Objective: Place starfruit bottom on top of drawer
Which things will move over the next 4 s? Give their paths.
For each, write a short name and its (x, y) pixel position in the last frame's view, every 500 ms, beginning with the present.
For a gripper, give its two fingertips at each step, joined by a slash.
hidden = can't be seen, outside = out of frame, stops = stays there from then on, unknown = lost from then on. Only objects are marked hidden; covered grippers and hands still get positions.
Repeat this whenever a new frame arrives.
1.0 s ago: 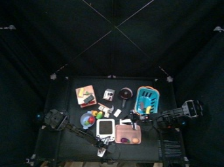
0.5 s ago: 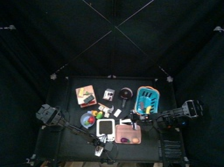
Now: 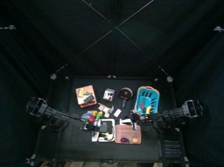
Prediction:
green starfruit piece: (106, 133) (97, 119) (89, 106) (82, 102) (78, 101) (79, 100) (79, 99) (79, 98) (79, 97)
robot's left gripper: (106, 133)/(104, 140) (102, 117)/(101, 124) (91, 104)/(94, 110) (82, 102)/(85, 107) (78, 99)/(82, 104) (78, 99)/(82, 103) (79, 99)/(83, 103) (79, 98)/(84, 102) (78, 97)/(84, 101)

